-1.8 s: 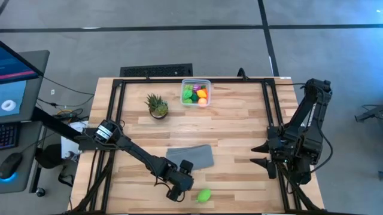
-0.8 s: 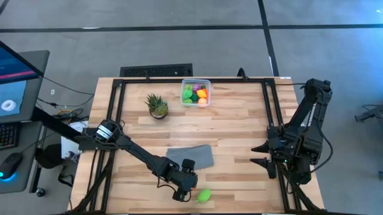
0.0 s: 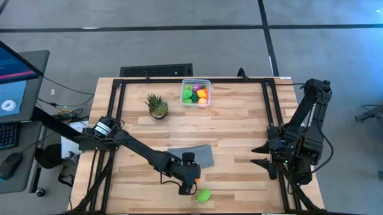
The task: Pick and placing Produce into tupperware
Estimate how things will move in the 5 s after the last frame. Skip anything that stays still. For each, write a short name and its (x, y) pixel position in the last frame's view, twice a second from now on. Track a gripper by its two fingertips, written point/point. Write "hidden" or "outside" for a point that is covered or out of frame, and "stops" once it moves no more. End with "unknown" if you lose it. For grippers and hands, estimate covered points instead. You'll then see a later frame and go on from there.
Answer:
orange toy fruit: (194, 179) hidden hidden hidden hidden (194, 104) (195, 88) (194, 84) (193, 81) (191, 81) (190, 81)
robot's left gripper: (197, 172)/(196, 183) (194, 157)/(195, 167) (190, 146)/(191, 156) (190, 128)/(193, 138) (193, 113)/(195, 123) (194, 98)/(197, 107) (195, 85)/(198, 93) (195, 83)/(199, 90) (193, 79)/(197, 85) (188, 80)/(193, 86) (188, 79)/(193, 84)
robot's right gripper: (251, 161)/(252, 151) (251, 161)/(252, 151) (251, 161)/(252, 151) (251, 160)/(252, 150) (250, 158)/(251, 148) (248, 156)/(250, 147) (245, 150)/(247, 142) (243, 146)/(246, 139) (241, 145)/(245, 137) stops

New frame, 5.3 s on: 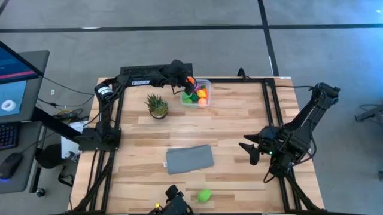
robot's left gripper: (189, 80)/(194, 85) (189, 80)/(194, 85) (189, 79)/(194, 85) (188, 79)/(193, 85) (190, 80)/(195, 86) (188, 81)/(195, 88) (191, 79)/(198, 86) (193, 76)/(200, 83) (194, 95)/(199, 103) (199, 116)/(202, 128) (198, 116)/(202, 132)
robot's right gripper: (239, 143)/(244, 136) (239, 143)/(244, 136) (239, 143)/(244, 136) (239, 143)/(244, 136) (239, 143)/(244, 136) (240, 142)/(244, 135) (240, 143)/(245, 136) (241, 146)/(245, 138) (243, 148)/(247, 140) (244, 151)/(248, 143) (245, 151)/(248, 142)

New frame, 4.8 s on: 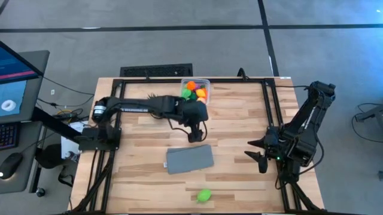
robot's left gripper: (200, 118)/(203, 132) (194, 118)/(199, 134) (183, 125)/(190, 141) (183, 136)/(192, 152) (198, 153)/(204, 172) (198, 166)/(203, 185) (196, 175)/(200, 192) (188, 181)/(193, 197) (174, 181)/(179, 196) (168, 176)/(174, 191) (158, 161)/(164, 177)
robot's right gripper: (245, 152)/(248, 143) (245, 151)/(248, 142) (245, 152)/(248, 142) (244, 150)/(247, 141) (244, 155)/(247, 144) (245, 158)/(247, 148) (245, 161)/(246, 151) (245, 171)/(245, 160) (232, 198)/(229, 186) (220, 195)/(216, 184) (213, 204)/(207, 193)

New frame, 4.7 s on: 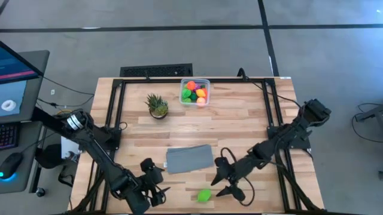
robot's left gripper: (166, 171)/(171, 187) (154, 159)/(161, 174) (150, 160)/(158, 175) (148, 162)/(155, 177) (146, 159)/(152, 175) (134, 160)/(140, 176) (133, 159)/(138, 176) (133, 159)/(138, 175) (132, 158)/(138, 174) stops
robot's right gripper: (217, 196)/(212, 186) (209, 203)/(203, 192) (210, 201)/(206, 191) (208, 191)/(202, 182) (206, 201)/(201, 190) (198, 202)/(195, 189) (208, 206)/(205, 194) (205, 202)/(202, 190) (203, 202)/(200, 190) stops

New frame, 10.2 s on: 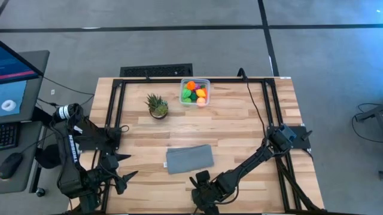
robot's right gripper: (202, 206)/(199, 191) (200, 203)/(197, 188) (202, 202)/(199, 187) (202, 203)/(200, 188) (202, 201)/(200, 187) (204, 199)/(202, 187) (205, 196)/(204, 186) (208, 190)/(208, 181) (207, 185)/(208, 175) (207, 171)/(208, 161) (201, 150)/(205, 140)

